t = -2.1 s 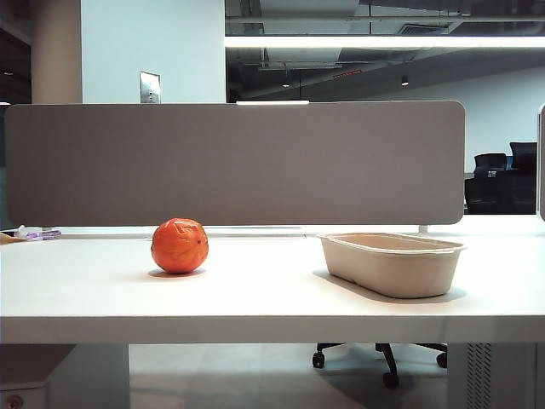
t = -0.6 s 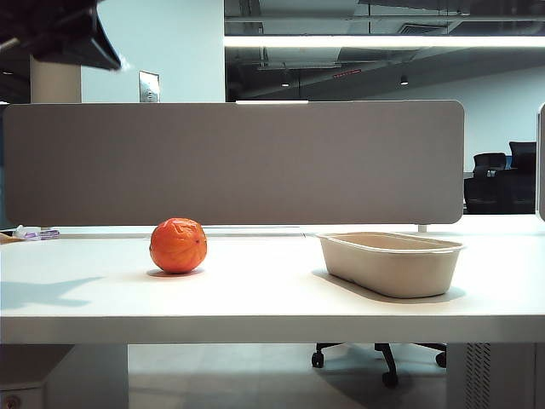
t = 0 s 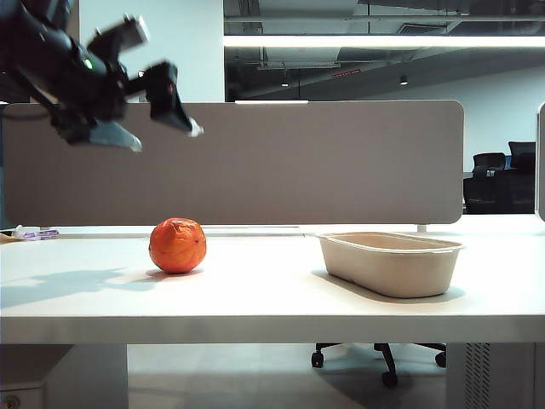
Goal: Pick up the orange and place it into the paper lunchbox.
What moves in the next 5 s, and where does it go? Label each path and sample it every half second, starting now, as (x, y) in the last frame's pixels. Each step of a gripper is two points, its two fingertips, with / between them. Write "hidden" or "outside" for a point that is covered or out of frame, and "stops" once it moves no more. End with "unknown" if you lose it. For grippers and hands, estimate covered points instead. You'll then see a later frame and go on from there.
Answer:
wrinkled orange: (178, 246) (178, 246) (178, 246) (176, 244) (219, 194) (344, 128) (380, 178) (382, 224) (390, 245) (388, 248) (398, 250)
robot's left gripper: (138, 142)/(187, 130) (154, 181)/(200, 172) (162, 233)/(208, 226) (169, 242)/(202, 237) (205, 198)/(234, 187) (348, 120)/(385, 102) (372, 181)/(410, 168) (374, 219)/(413, 210) (368, 220)/(421, 210) (355, 138)/(363, 136) (318, 148)/(318, 148)
robot's right gripper: outside outside outside outside (508, 11)/(508, 11) outside outside outside outside outside outside

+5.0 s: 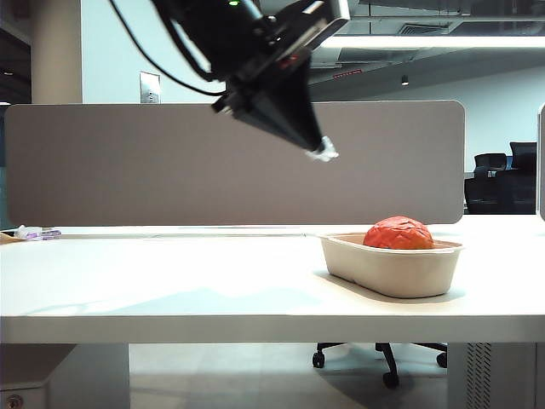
robot's left gripper: (316, 149)/(316, 149) (244, 137)/(244, 137) (150, 108)/(150, 108) (50, 90)/(50, 90) outside outside outside stops

